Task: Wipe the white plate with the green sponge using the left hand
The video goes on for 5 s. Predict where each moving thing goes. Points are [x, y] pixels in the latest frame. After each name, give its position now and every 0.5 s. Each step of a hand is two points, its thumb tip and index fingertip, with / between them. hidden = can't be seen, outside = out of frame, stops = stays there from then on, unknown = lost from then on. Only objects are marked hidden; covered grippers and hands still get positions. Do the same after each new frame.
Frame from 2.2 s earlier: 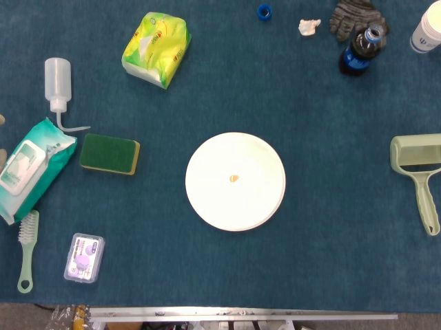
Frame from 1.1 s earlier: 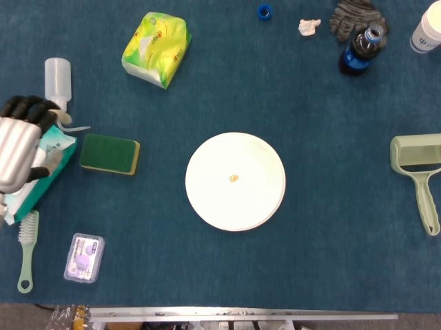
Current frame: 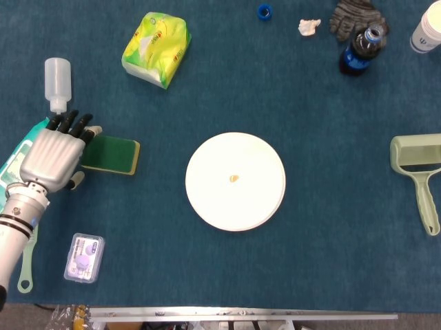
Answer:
green sponge: [110, 154] [110, 154] [109, 155] [118, 155] [134, 155] [169, 161] [208, 167] [222, 174] [221, 170] [210, 159] [205, 166]
left robot hand: [82, 174]/[100, 129] [90, 171]/[107, 129] [90, 170]/[103, 133] [96, 168]/[111, 131] [110, 166]/[129, 130] [147, 169]/[171, 136] [186, 173]/[214, 143] [202, 180]/[232, 153] [203, 178]/[234, 152] [192, 167]/[222, 141] [187, 175]/[218, 149]

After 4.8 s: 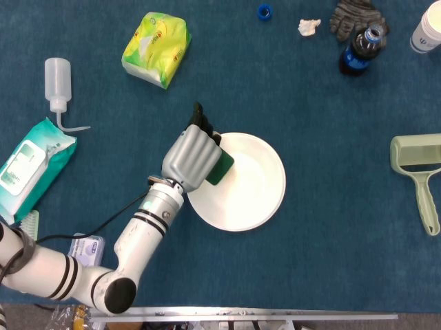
green sponge: [205, 157] [205, 181] [210, 180] [213, 171] [213, 160] [204, 154] [190, 146] [206, 166] [213, 168] [211, 160] [201, 151]
left robot hand: [187, 165]/[217, 138] [187, 190]/[219, 165] [192, 189]/[224, 163] [195, 180]/[226, 154] [195, 169]/[226, 143] [186, 162]/[217, 136] [172, 154]/[202, 128] [188, 174]/[219, 148] [195, 178]/[227, 152] [194, 171]/[225, 146] [185, 162]/[216, 135]

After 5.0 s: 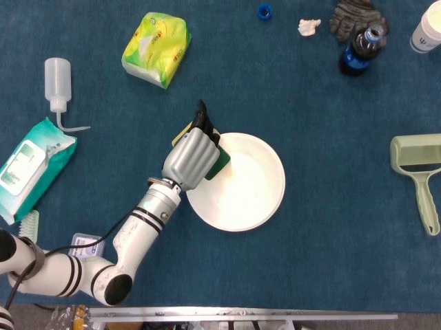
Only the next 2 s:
green sponge: [201, 151] [187, 140] [163, 139] [136, 149] [128, 149]
left robot hand: [185, 162]/[216, 135] [172, 152]/[202, 125] [146, 150]/[169, 116] [119, 161]/[140, 125] [101, 163]/[125, 108]

